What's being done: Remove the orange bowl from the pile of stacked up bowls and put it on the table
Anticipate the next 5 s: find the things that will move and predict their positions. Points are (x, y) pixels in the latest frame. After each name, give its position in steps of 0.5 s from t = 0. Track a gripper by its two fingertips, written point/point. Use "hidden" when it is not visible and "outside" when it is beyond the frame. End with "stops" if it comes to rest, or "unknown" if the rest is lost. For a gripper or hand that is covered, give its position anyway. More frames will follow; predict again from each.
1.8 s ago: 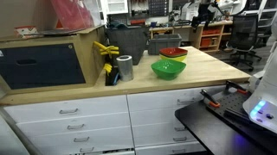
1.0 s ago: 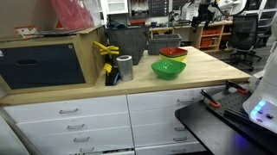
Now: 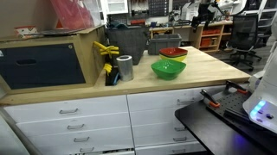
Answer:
green bowl: (168, 69) (168, 69) (168, 69) (168, 69) (167, 68) (167, 68) (166, 68) (165, 69) (164, 69) stops
gripper: (205, 28)/(195, 32) (210, 24)/(200, 28) (211, 26)/(200, 29) (190, 50)/(179, 53) (171, 62)/(160, 64) (168, 59)/(157, 62) (168, 59)/(157, 62) (166, 62)/(155, 65) (162, 60)/(151, 62) (161, 58)/(151, 61) (166, 48)/(155, 51)

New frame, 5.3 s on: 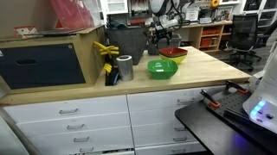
gripper: (168, 45)/(158, 48) (167, 46)/(157, 50) (163, 49)/(153, 52) (163, 46)/(153, 49) (166, 43)/(157, 45) (170, 41)/(161, 43) (172, 45)/(163, 48) (174, 49)/(165, 52) (172, 54)/(168, 55) (170, 55)/(170, 55) (167, 53)/(167, 53)

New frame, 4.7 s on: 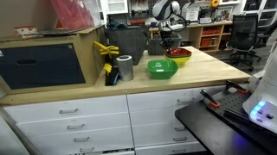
orange bowl: (177, 55) (175, 52) (172, 48) (173, 42) (179, 35) (189, 32) (203, 33) (212, 37) (215, 44) (217, 48) (219, 51)
gripper: (169, 54)/(169, 54) (166, 50)/(166, 51) (167, 46)/(166, 46) (168, 40)/(167, 41) (172, 33)/(172, 34) (181, 31)/(181, 31) (194, 31)/(193, 31) (203, 35)/(202, 35) (204, 40)/(203, 41) (206, 46)/(206, 46) (208, 49)/(207, 50)

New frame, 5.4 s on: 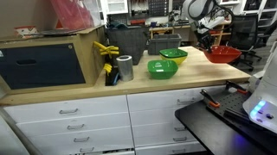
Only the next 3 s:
orange bowl: (222, 54) (226, 57) (230, 59) (228, 65) stops
gripper: (210, 53)/(209, 53) (215, 56)/(214, 56) (217, 58)/(217, 58) (220, 57)/(214, 60) (205, 46)/(193, 51) (192, 35)/(181, 39) (181, 32)/(170, 34)

